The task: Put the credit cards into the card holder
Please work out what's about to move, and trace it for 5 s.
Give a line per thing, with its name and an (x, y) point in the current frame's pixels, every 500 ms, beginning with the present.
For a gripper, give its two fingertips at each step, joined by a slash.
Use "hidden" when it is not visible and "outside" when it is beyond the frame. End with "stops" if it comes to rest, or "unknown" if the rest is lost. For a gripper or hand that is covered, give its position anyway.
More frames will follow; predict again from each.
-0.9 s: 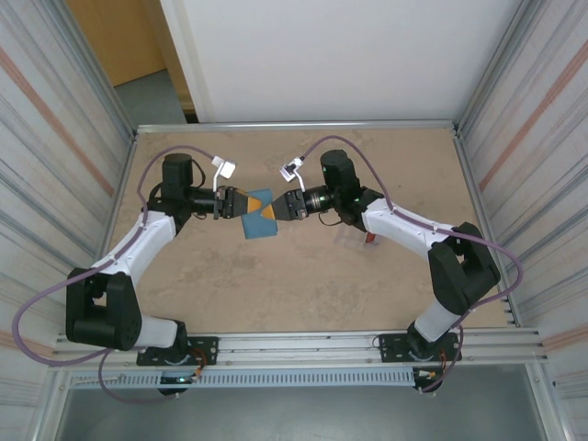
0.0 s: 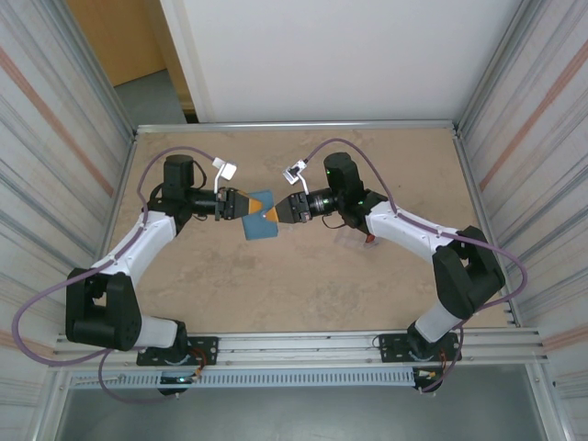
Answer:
blue card holder: (259, 215) (259, 215) (259, 215) (259, 214) (268, 224) (282, 246) (286, 254) stops
robot's left gripper: (261, 206)/(261, 206) (261, 206)/(261, 206) (261, 206)/(261, 207) (261, 206)/(261, 207) (266, 211)/(266, 211) (286, 239)/(287, 239) (289, 246)/(291, 246) (282, 245)/(291, 242) (253, 222)/(273, 226) (218, 208)/(242, 211) (213, 207)/(237, 210)
robot's right gripper: (266, 216)/(268, 215) (264, 218)/(265, 218) (263, 218)/(264, 218) (262, 219)/(265, 218) (308, 206)/(321, 202) (344, 215)/(370, 211) (351, 222)/(380, 219) (360, 220)/(391, 219) (374, 208)/(406, 214) (322, 225)/(353, 230) (333, 245)/(362, 254)

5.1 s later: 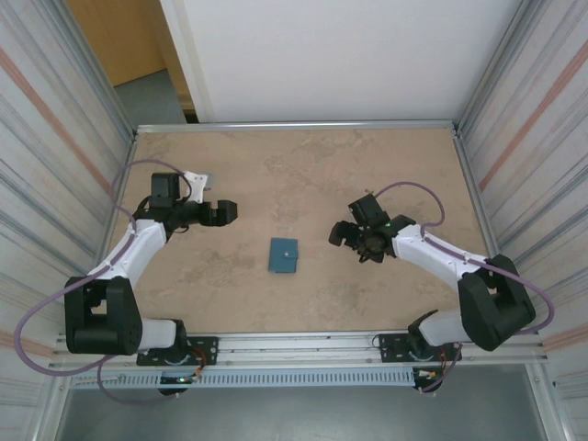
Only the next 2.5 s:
clear plastic card stand: (359, 230) (361, 209) (359, 196) stops
red credit card: hidden (372, 198) (367, 186) stops
robot's left gripper: (213, 207)/(237, 210) (210, 206)/(233, 208) (196, 208)/(223, 212) (190, 211)/(219, 217) (189, 205)/(218, 209) (186, 209)/(215, 212)
robot's right gripper: (336, 239)/(364, 250) (351, 208)/(376, 222) (358, 181)/(381, 195) (389, 209)/(420, 217) (400, 211)/(432, 217) (396, 206)/(426, 211)

